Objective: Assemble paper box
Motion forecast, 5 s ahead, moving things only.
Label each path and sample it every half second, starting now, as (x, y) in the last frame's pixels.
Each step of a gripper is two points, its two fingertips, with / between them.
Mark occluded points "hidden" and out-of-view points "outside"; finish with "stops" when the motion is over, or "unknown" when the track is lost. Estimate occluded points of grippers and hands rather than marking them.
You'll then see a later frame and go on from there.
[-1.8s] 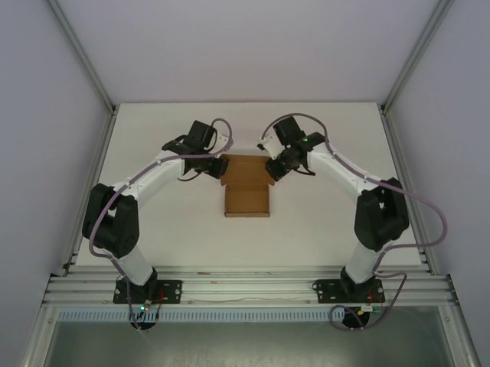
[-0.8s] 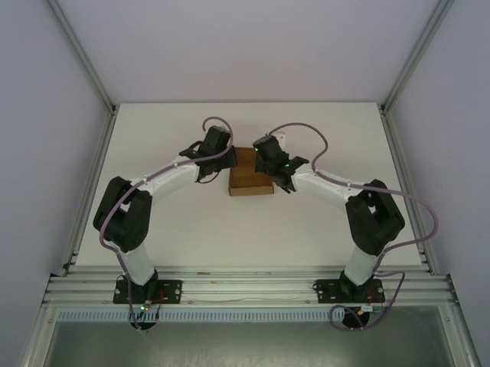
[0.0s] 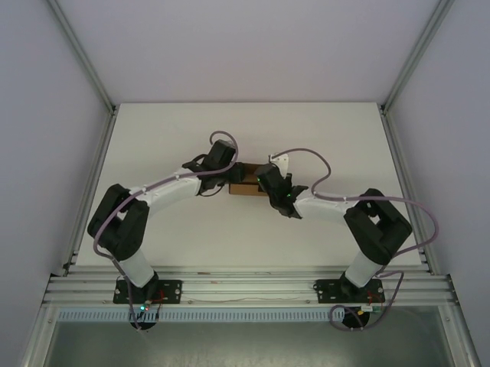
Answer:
brown cardboard box: (251, 180) (250, 187) (247, 193) (247, 194) (251, 196) (254, 199) (253, 201) (251, 202) (251, 195) (272, 189) (275, 193)
robot's left gripper: (234, 172)/(244, 171) (216, 167)/(242, 165) (210, 165)/(232, 158) (225, 188)/(237, 184) (231, 193)/(240, 190) (237, 194)/(242, 193) (233, 197)/(236, 195) (232, 198)/(234, 197) (231, 191)/(241, 188) (243, 177)/(257, 201) (254, 188)/(261, 218)
robot's right gripper: (265, 173)/(266, 173) (264, 177)/(264, 177) (260, 181)/(262, 180) (260, 195)/(265, 192) (268, 211)/(287, 205) (274, 209)/(298, 203) (260, 198)/(281, 196) (252, 200)/(265, 202) (255, 190)/(261, 191) (279, 180)/(285, 186) (276, 189)/(281, 198)

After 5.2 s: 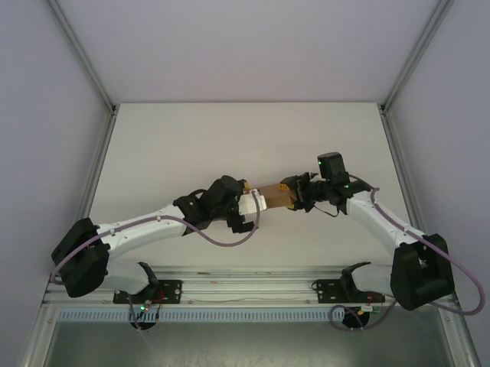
brown cardboard box: (272, 196) (271, 193) (268, 195) (264, 200) (261, 205) stops
robot's left gripper: (253, 192)/(258, 221) (255, 191)/(258, 206) (254, 194)/(256, 205) (243, 205)/(244, 215) (247, 208)/(247, 216) (248, 207)/(248, 216) (249, 206)/(249, 216) (250, 205)/(251, 215) (251, 197)/(254, 220) (235, 181)/(251, 202) (237, 195)/(244, 201)
robot's right gripper: (275, 188)/(279, 198) (274, 186)/(277, 196) (276, 174)/(285, 197) (289, 172)/(309, 169) (276, 193)/(287, 180) (276, 192)/(278, 190) (277, 191)/(277, 191) (279, 192)/(279, 192) (281, 193)/(281, 193) (279, 196)/(279, 196) (278, 197)/(278, 197)

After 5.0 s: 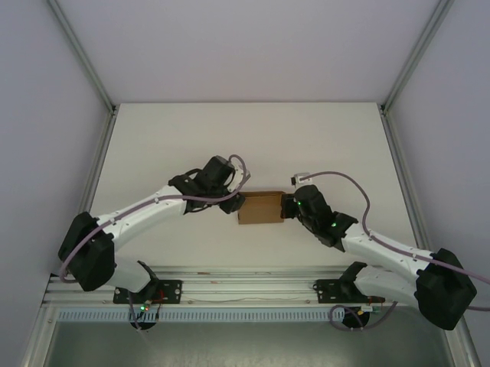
brown cardboard box: (261, 207) (261, 208) (260, 211) (262, 213) (265, 217) (266, 215) (267, 212) (270, 213) (274, 217) (278, 221) (277, 221)
robot's left gripper: (237, 195)/(244, 201) (242, 197)/(242, 197) (240, 200)/(240, 200) (242, 204)/(242, 204) (245, 210)/(245, 210) (247, 208)/(247, 208) (248, 202)/(248, 202) (254, 208)/(254, 208) (258, 212)/(258, 212) stops
robot's right gripper: (278, 197)/(278, 197) (279, 197)/(279, 197) (277, 203)/(277, 203) (279, 203)/(279, 203) (281, 204)/(281, 204) (282, 202)/(283, 202) (283, 198)/(283, 198) (286, 204)/(291, 204) (278, 214)/(299, 210) (287, 201)/(308, 200) (292, 211)/(306, 212)

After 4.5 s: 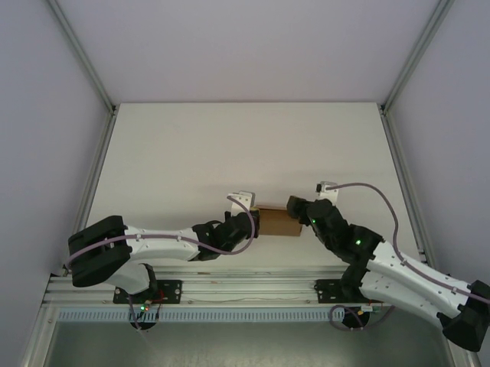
robot's left gripper: (258, 212)/(259, 212) (258, 213)/(260, 214) (248, 214)/(264, 223) (235, 200)/(260, 205) (249, 213)/(260, 213) (256, 217)/(257, 217) (243, 217)/(256, 217) (245, 219)/(256, 219) (257, 216)/(260, 216) (249, 207)/(264, 207) (192, 173)/(218, 169)
robot's right gripper: (287, 201)/(308, 200) (292, 211)/(306, 212) (292, 210)/(302, 212) (291, 209)/(299, 210) (291, 209)/(298, 210) (292, 211)/(295, 211) (293, 211)/(295, 211) (293, 211)/(295, 211) (295, 209)/(296, 209) (291, 205)/(303, 204) (269, 220)/(284, 194)

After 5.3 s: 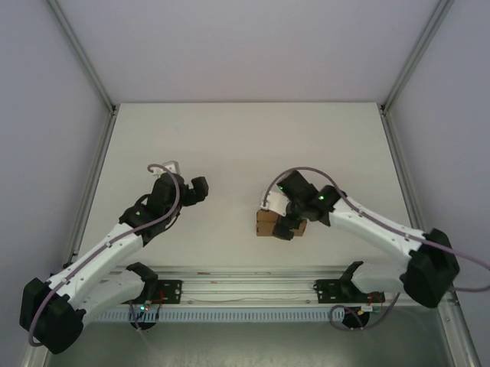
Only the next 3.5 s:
brown cardboard box: (281, 222) (282, 221) hidden (263, 193) stops
robot's left gripper: (177, 187)/(204, 182) (174, 192)/(200, 187) (172, 191)/(198, 185) (171, 195)/(196, 189) (168, 195)/(194, 188) (139, 178)/(165, 166) (140, 179)/(167, 174) (140, 171)/(167, 166)
robot's right gripper: (273, 231)/(275, 202) (276, 229)/(275, 214) (270, 202)/(270, 189) (257, 197)/(254, 182) (254, 216)/(250, 189) (291, 174)/(315, 155) (321, 179)/(347, 176) (328, 168)/(353, 169)

